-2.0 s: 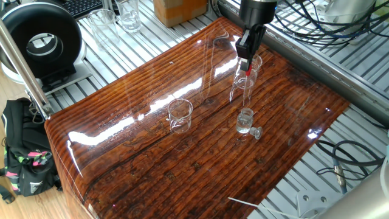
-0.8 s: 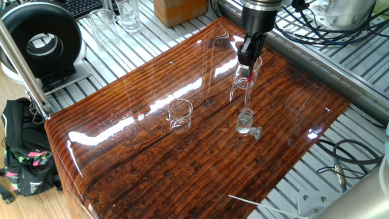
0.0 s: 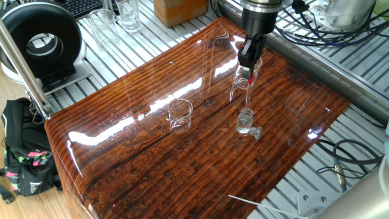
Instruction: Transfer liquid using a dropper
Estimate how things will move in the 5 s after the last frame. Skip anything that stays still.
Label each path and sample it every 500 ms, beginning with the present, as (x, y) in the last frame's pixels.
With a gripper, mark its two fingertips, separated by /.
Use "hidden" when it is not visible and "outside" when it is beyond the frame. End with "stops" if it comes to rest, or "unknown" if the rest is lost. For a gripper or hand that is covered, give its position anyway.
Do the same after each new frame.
glass dropper with red bulb: (248, 94) (248, 94) (248, 99) (248, 101) (247, 103) (247, 104) (247, 104) (246, 105) (246, 105) (246, 105) (244, 109)
gripper: (245, 78)/(245, 78) (245, 82)/(245, 82) (243, 84)/(244, 84) (242, 86)/(242, 86) (241, 87)/(242, 87) (242, 88)/(242, 88) (245, 88)/(245, 88) (244, 89)/(244, 88) (240, 91)/(244, 87) (238, 93)/(244, 86) (237, 93)/(243, 85)

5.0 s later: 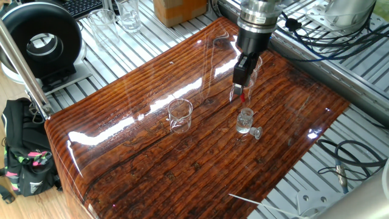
gripper: (236, 93)/(242, 86) (234, 96)/(239, 89) (233, 99)/(238, 92) stops

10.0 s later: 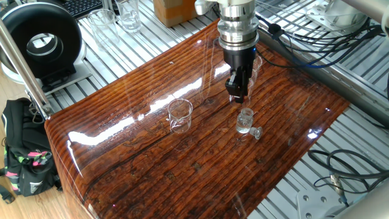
gripper: (238, 102)/(243, 93) (238, 96)/(243, 86) (228, 89)/(233, 80) (209, 87)/(215, 78) (204, 93)/(209, 82) (213, 105)/(217, 95) (226, 109)/(228, 98) (231, 111)/(232, 100) (232, 113)/(233, 106) (234, 112)/(231, 97) (229, 111)/(222, 98)

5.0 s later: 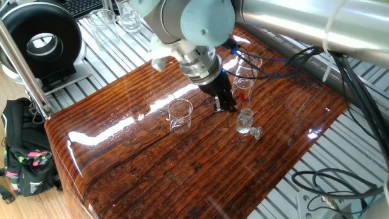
gripper: (234, 110)/(230, 96) (228, 110)/(221, 99) (233, 110)/(224, 99) (240, 112)/(231, 101) (242, 113)/(232, 103) (244, 112)/(235, 102) (244, 112)/(235, 102) (244, 112)/(236, 103) (245, 112)/(238, 104) stops

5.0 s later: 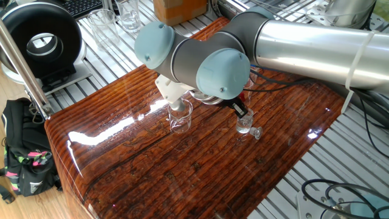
gripper: (244, 110)/(240, 105) (245, 110)/(241, 105) (246, 109)/(243, 105) (247, 107)/(244, 104) (244, 107)/(241, 103) (244, 107)/(240, 102) (245, 107)/(241, 102) (243, 105)/(240, 101) (242, 105)/(237, 100) (237, 104)/(232, 100) (238, 102)/(234, 99)

